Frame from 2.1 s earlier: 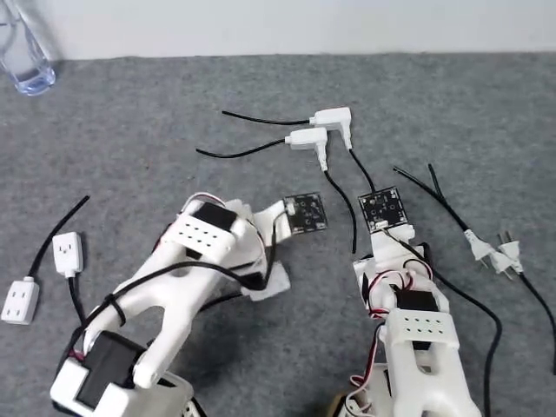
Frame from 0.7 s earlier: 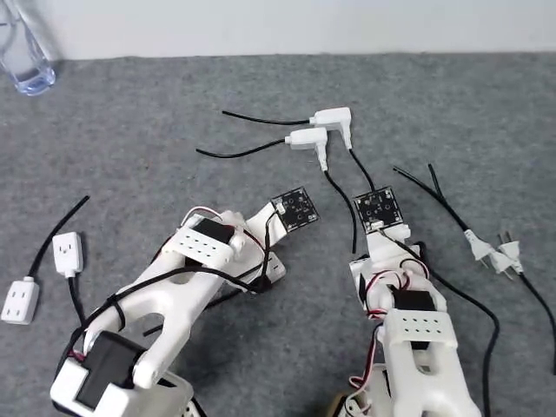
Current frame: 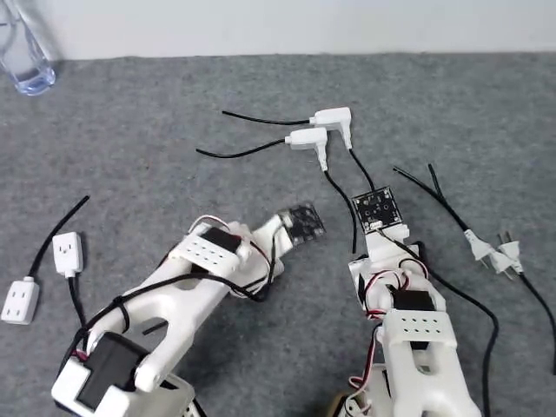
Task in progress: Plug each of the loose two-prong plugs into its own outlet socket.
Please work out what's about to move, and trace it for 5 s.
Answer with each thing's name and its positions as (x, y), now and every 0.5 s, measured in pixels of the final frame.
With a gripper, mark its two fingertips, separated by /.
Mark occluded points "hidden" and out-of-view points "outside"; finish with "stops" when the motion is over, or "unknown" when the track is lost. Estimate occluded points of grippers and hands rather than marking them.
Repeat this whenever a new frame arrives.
left gripper: (232, 282)/(237, 291) (227, 278)/(229, 288) (226, 276)/(226, 287) (231, 273)/(232, 290) (247, 261)/(253, 293) (257, 223)/(278, 251) (157, 202)/(199, 207) (101, 234)/(145, 227) (116, 252)/(155, 247) (130, 252)/(168, 249) (132, 251)/(169, 248)
right gripper: (386, 249)/(421, 242) (387, 250)/(423, 243) (388, 250)/(424, 243) (388, 250)/(424, 243) (392, 250)/(428, 244) (399, 249)/(434, 242) (401, 248)/(436, 241) (416, 241)/(451, 234) (469, 236)/(502, 222) (453, 236)/(482, 219) (450, 235)/(470, 223)

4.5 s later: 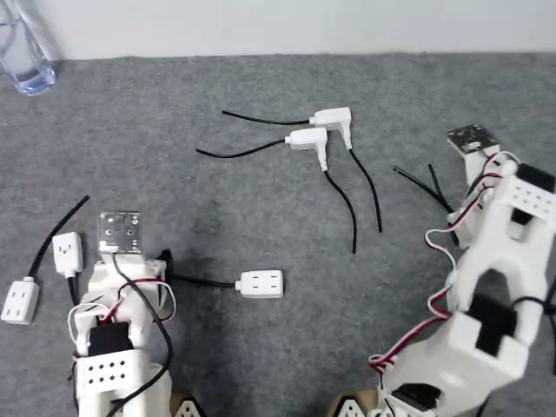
white two-prong plug with black cord: (459, 224) (454, 227) (450, 230) (437, 238) (398, 246) (388, 266) (396, 278) stops
right gripper: (453, 236)/(482, 219) (450, 235)/(470, 223) (447, 234)/(457, 228) (434, 240)/(444, 239) (393, 248)/(402, 251) (375, 267)/(396, 273) (380, 263)/(409, 260) (388, 262)/(411, 242) (397, 311)/(402, 282) (407, 328)/(399, 297) (406, 313)/(395, 284)

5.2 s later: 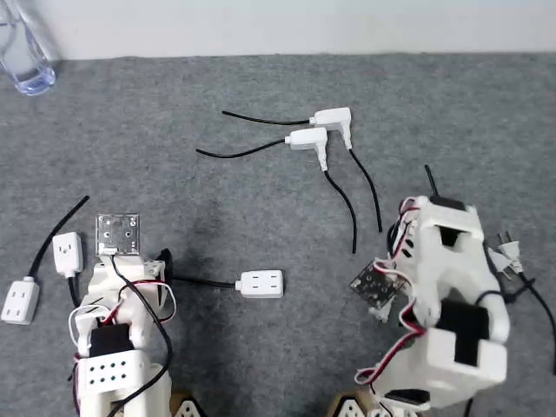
white two-prong plug with black cord: (398, 280) (403, 283) (407, 286) (412, 288) stops
right gripper: (402, 304)/(392, 275) (393, 299)/(387, 270) (383, 294)/(382, 265) (374, 289)/(377, 261) (407, 302)/(404, 273) (410, 307)/(401, 280) (388, 307)/(391, 280) (395, 314)/(390, 282) (390, 307)/(387, 277) (396, 302)/(399, 273) (412, 302)/(426, 277)

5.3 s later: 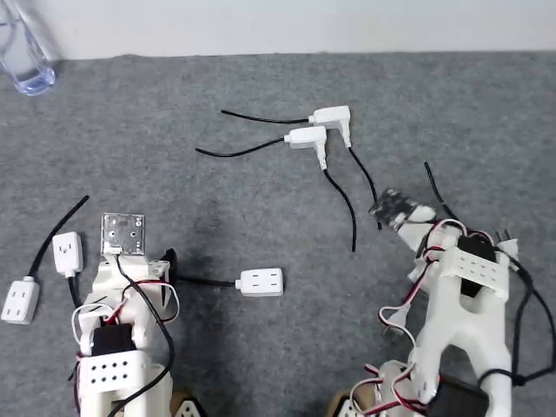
white two-prong plug with black cord: (412, 290) (412, 290) (411, 290) (411, 289) (410, 288) (402, 284) (394, 271) (394, 263) stops
right gripper: (407, 299)/(432, 281) (404, 293)/(430, 286) (403, 289)/(426, 289) (403, 289)/(421, 289) (404, 289)/(415, 290) (398, 285)/(409, 286) (390, 272)/(402, 276) (387, 262)/(412, 278) (400, 261)/(437, 255) (407, 259)/(431, 230) (393, 290)/(401, 256)

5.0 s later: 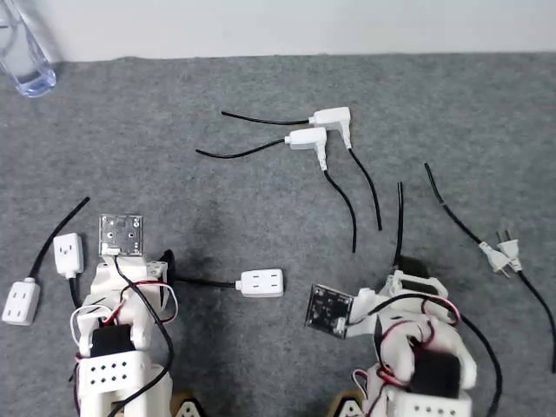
white two-prong plug with black cord: (394, 263) (394, 263) (394, 263) (394, 263) (396, 263) (390, 260) (376, 256) (363, 251) stops
right gripper: (393, 290)/(401, 256) (407, 275)/(411, 238) (416, 272)/(410, 241) (397, 269)/(399, 243) (389, 269)/(393, 252) (386, 267)/(385, 254) (372, 261)/(372, 250) (359, 255)/(358, 245) (357, 260)/(357, 247) (355, 265)/(353, 246) (351, 271)/(348, 245)

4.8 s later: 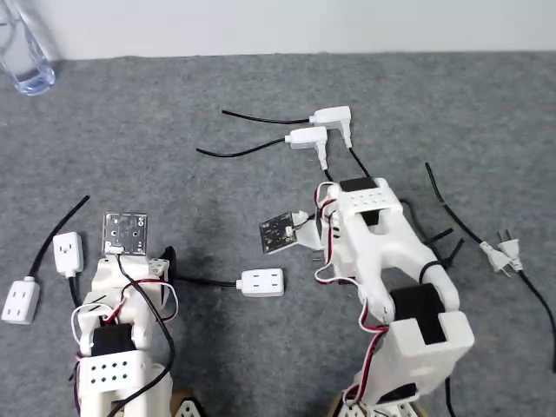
white two-prong plug with black cord: (364, 251) (364, 251) (364, 251) (364, 251) (364, 251) (365, 253) (365, 255) (366, 256) (365, 256) (369, 268) hidden
left gripper: (134, 248)/(171, 246) (134, 248)/(171, 246) (134, 248)/(171, 246) (134, 248)/(171, 246) (134, 248)/(171, 246) (134, 248)/(171, 246) (134, 248)/(171, 246) (134, 248)/(171, 246) (138, 248)/(174, 246) (158, 233)/(193, 229) (193, 225)/(228, 221)
right gripper: (354, 268)/(351, 245) (348, 275)/(344, 245) (349, 273)/(345, 245) (350, 267)/(348, 248) (347, 264)/(346, 248) (346, 266)/(345, 251) (345, 268)/(344, 254) (345, 268)/(344, 255) (344, 267)/(343, 254) (340, 273)/(341, 260) (322, 269)/(325, 257)

